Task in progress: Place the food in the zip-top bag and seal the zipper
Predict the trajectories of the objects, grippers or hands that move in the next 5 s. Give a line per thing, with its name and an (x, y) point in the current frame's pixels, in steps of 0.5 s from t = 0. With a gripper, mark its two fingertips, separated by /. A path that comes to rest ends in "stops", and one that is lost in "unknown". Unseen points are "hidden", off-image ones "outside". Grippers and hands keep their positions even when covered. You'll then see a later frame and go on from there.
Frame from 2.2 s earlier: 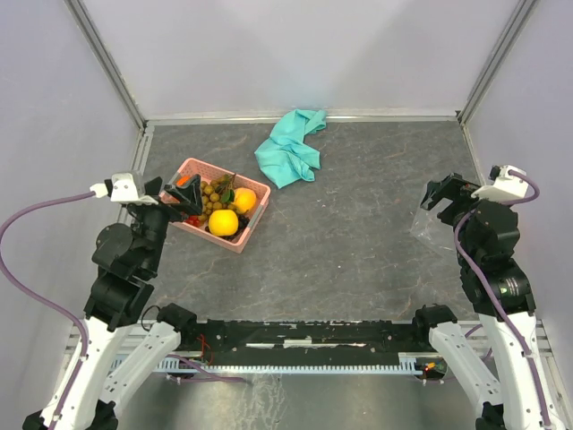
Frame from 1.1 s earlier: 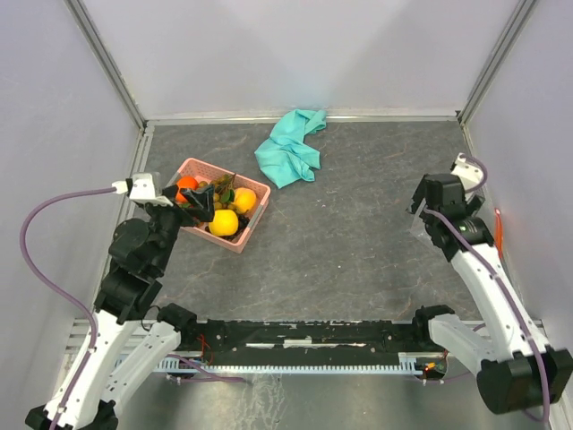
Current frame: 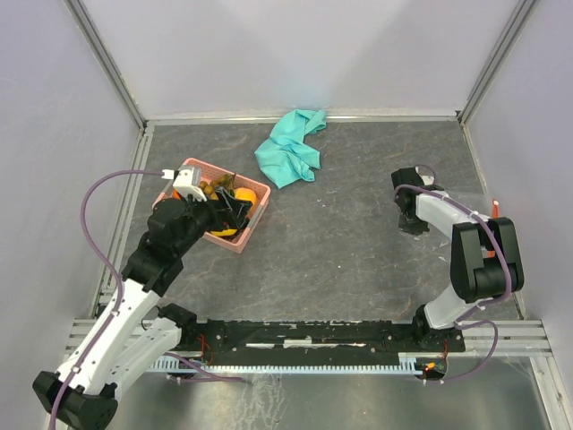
clear zip-top bag with orange zipper: (455, 223) (398, 220) (344, 215) (331, 212) (331, 212) (331, 212) (328, 213) (324, 213) (326, 209) (341, 199) (360, 183)
robot's left gripper: (226, 201)/(250, 201) (240, 206)/(261, 204) (243, 209)/(263, 205) (249, 214)/(268, 209) (270, 218)/(290, 215) (292, 226)/(314, 226) (291, 233)/(312, 234) (293, 239)/(314, 239) (293, 237)/(313, 238) (291, 211)/(316, 211) (292, 184)/(317, 179)
robot's right gripper: (417, 233)/(417, 233) (373, 229)/(373, 229) (309, 230)/(311, 230) (306, 215)/(323, 215) (359, 197)/(375, 205) (360, 195)/(372, 206) (356, 194)/(364, 202) (347, 197)/(352, 203) (349, 203)/(349, 203) (358, 187)/(358, 187) (364, 178)/(364, 178)

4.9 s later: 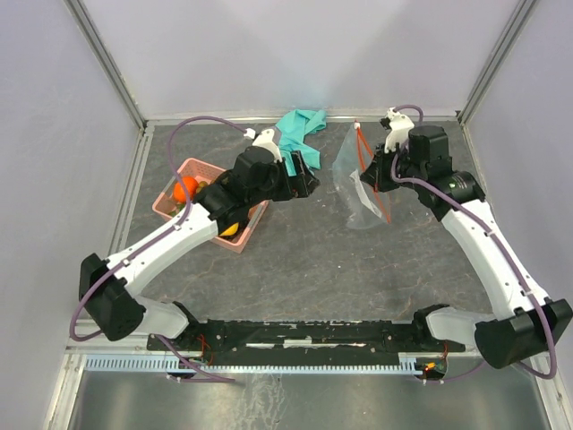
clear zip-top bag with orange zipper: (361, 179) (355, 191) (334, 202) (325, 206) (318, 203) (316, 202) (318, 205) (317, 210) (313, 209) (314, 212) (317, 213)
robot's left gripper: (292, 185)/(318, 182) (299, 187)/(322, 180) (292, 202)/(311, 195) (283, 203)/(300, 195) (290, 200)/(302, 194) (295, 198)/(300, 195) (297, 197)/(297, 197) (295, 199)/(295, 199) (295, 196)/(295, 196) (293, 203)/(293, 203) (287, 209)/(287, 209)
robot's right gripper: (362, 176)/(362, 176) (351, 189)/(351, 189) (317, 209)/(317, 209) (310, 209)/(310, 209) (301, 207)/(301, 207) (299, 208)/(299, 208) (293, 212)/(302, 208) (297, 207)/(318, 196) (305, 209)/(328, 197) (317, 201)/(328, 195) (342, 187)/(342, 187)

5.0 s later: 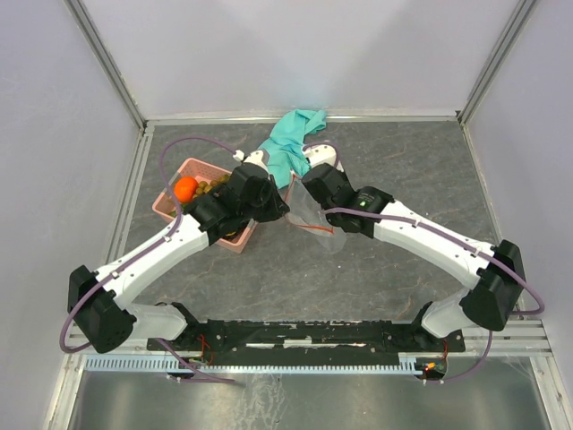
clear zip-top bag with orange zipper: (316, 213) (323, 209) (336, 196) (342, 190) (342, 193) (342, 193) (338, 195) (326, 199) (320, 203) (318, 209) (317, 213)
round yellow fruit: (223, 223) (223, 223) (223, 223) (223, 223) (223, 223) (224, 221) (232, 209) (257, 195) (275, 188) (278, 196) (282, 203)
robot's left gripper: (288, 208)/(288, 208) (284, 207)/(292, 205) (257, 201)/(285, 195) (205, 209)/(233, 198) (208, 224)/(236, 218) (214, 227)/(240, 222) (221, 213)/(245, 206) (253, 197)/(271, 188) (276, 190)/(291, 180) (279, 201)/(294, 188) (275, 210)/(295, 198)
robot's right gripper: (338, 189)/(338, 189) (349, 183)/(349, 183) (352, 181)/(352, 181) (351, 182)/(351, 182) (349, 185)/(349, 185) (348, 186)/(348, 186) (340, 189)/(340, 189) (326, 196)/(326, 196) (319, 196)/(319, 196) (314, 197)/(314, 197) (307, 197)/(307, 197)

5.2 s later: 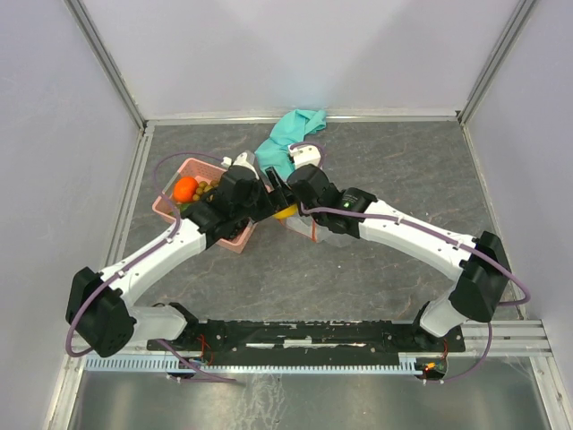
clear zip-top bag with orange zipper: (316, 214) (314, 215) (307, 216) (302, 217) (305, 216) (308, 215) (304, 213) (301, 212) (297, 211) (292, 210) (308, 207)
round yellow fruit: (283, 204) (281, 206) (275, 205) (271, 202) (277, 202) (285, 204) (296, 207) (305, 210) (295, 211) (286, 211) (303, 208)
robot's left gripper: (277, 208)/(298, 198) (272, 211)/(295, 202) (266, 211)/(290, 201) (259, 207)/(284, 197) (264, 208)/(290, 198) (269, 207)/(288, 200) (274, 213)/(292, 206) (244, 199)/(267, 189) (268, 211)/(274, 209) (275, 191)/(275, 191) (271, 194)/(271, 194)
robot's right gripper: (303, 196)/(303, 196) (299, 197)/(299, 197) (294, 197)/(294, 197) (291, 200)/(291, 200) (294, 201)/(294, 201) (299, 199)/(299, 199) (294, 196)/(294, 196) (296, 198)/(296, 198) (297, 199)/(299, 199) (309, 193)/(315, 191) (332, 193)/(332, 193)

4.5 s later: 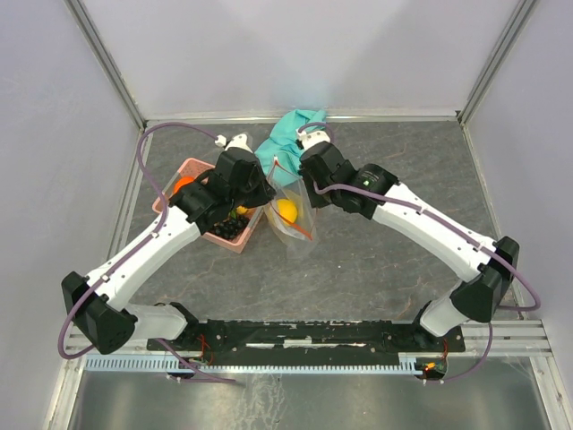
clear zip-top bag with orange zipper: (292, 210) (310, 207) (326, 205) (337, 202) (336, 203) (335, 207) (334, 210) (333, 210) (333, 210) stops
round yellow fruit: (285, 211) (305, 207) (324, 204) (334, 205) (336, 207) (330, 211) (328, 213) (328, 211) (328, 211) (323, 211) (323, 208)
round orange fruit: (185, 189) (185, 189) (185, 189) hidden (185, 189) (185, 189) (187, 190) (188, 191) (184, 186) (191, 179) (226, 181)
robot's left gripper: (274, 191)/(274, 191) (271, 194)/(271, 194) (265, 194)/(285, 190) (220, 189)/(247, 177) (175, 197)/(199, 180) (168, 190)/(195, 185) (177, 185)/(198, 185) (181, 191)/(200, 190) (179, 185)/(196, 184) (175, 176)/(192, 171) (220, 178)/(235, 173)
robot's right gripper: (311, 195)/(316, 192) (334, 191)/(334, 191) (344, 182)/(344, 182) (353, 183)/(353, 183) (352, 185)/(352, 185) (350, 187)/(350, 187) (348, 192)/(348, 192) (346, 193)/(346, 193) (344, 193)/(344, 193) stops

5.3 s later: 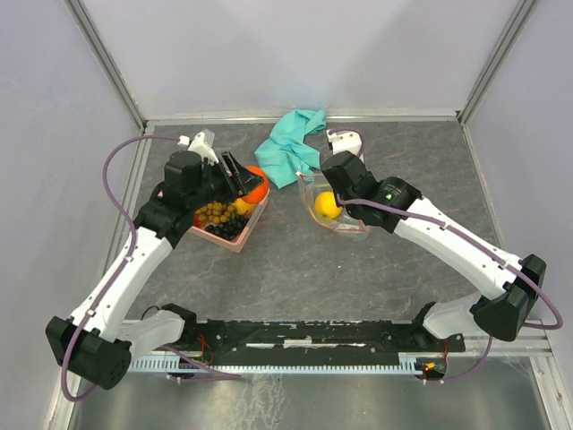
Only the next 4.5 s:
clear zip-top bag with orange zipper: (332, 204) (325, 198) (321, 195) (319, 197) (322, 202) (320, 201) (315, 197) (309, 191) (305, 193) (302, 203)
round yellow fruit: (329, 205) (328, 196) (323, 198) (322, 200) (326, 204) (323, 205) (313, 201) (295, 192) (286, 195) (284, 207)
round orange fruit: (252, 185) (271, 181) (296, 191) (303, 200) (310, 211) (315, 211) (309, 209) (296, 203) (295, 207) (304, 221)
robot's left gripper: (247, 183)/(261, 178) (270, 182)/(279, 173) (298, 191)/(306, 181) (298, 201)/(309, 190) (300, 209)/(315, 195) (286, 202)/(305, 191) (270, 198)/(291, 193) (291, 181)/(291, 181) (295, 171)/(295, 171) (294, 195)/(294, 195)
robot's right gripper: (345, 186)/(345, 186) (337, 182)/(337, 182) (326, 180)/(326, 180) (323, 180)/(323, 180) (320, 180)/(320, 180) (321, 179)/(321, 179) (320, 180)/(320, 180) (327, 182)/(327, 182) (336, 183)/(336, 183) (326, 188)/(329, 187)

